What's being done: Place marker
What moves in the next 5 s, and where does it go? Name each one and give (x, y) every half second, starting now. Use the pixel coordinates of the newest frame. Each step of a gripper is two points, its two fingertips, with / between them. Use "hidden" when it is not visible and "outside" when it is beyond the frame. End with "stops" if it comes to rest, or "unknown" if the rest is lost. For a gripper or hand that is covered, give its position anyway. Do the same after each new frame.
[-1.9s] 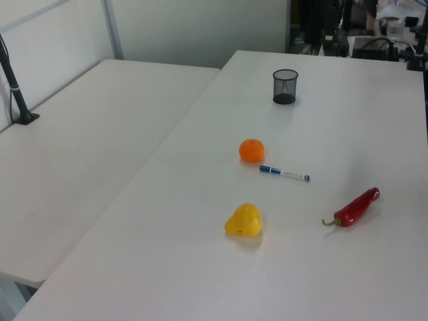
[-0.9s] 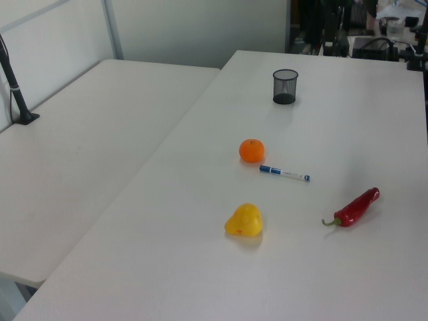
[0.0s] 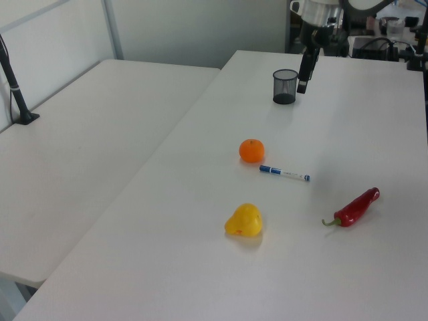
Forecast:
blue and white marker: (284, 173) (284, 173) (284, 173) (284, 173) (284, 173) (284, 173) (285, 170) (286, 155) (296, 115) (302, 70) (301, 36)
gripper: (306, 81)/(301, 93) (298, 102)/(292, 114) (296, 131)/(290, 143) (291, 150)/(285, 162) (291, 161)/(285, 174) (291, 166)/(286, 177) (289, 172)/(288, 175) (288, 162)/(287, 165) (299, 114)/(297, 117) (305, 72)/(303, 74) (305, 34)/(303, 35)

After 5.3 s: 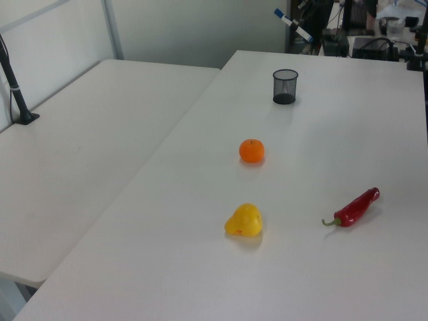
blue and white marker: (294, 26) (288, 33) (284, 42) (282, 55) (281, 64) (282, 75) (284, 84) stops
gripper: (294, 29)/(292, 31) (286, 35)/(284, 37) (285, 45)/(282, 47) (283, 58)/(280, 60) (281, 68)/(279, 70) (283, 69)/(277, 73) (289, 61)/(276, 71) (305, 41)/(289, 50) (336, 26)/(320, 33) (344, 24)/(329, 31) (335, 38)/(323, 47)

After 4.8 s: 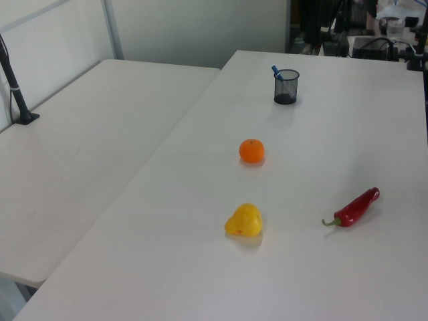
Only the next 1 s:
gripper: (337, 34)/(324, 42) (329, 40)/(322, 50) (324, 41)/(320, 51)

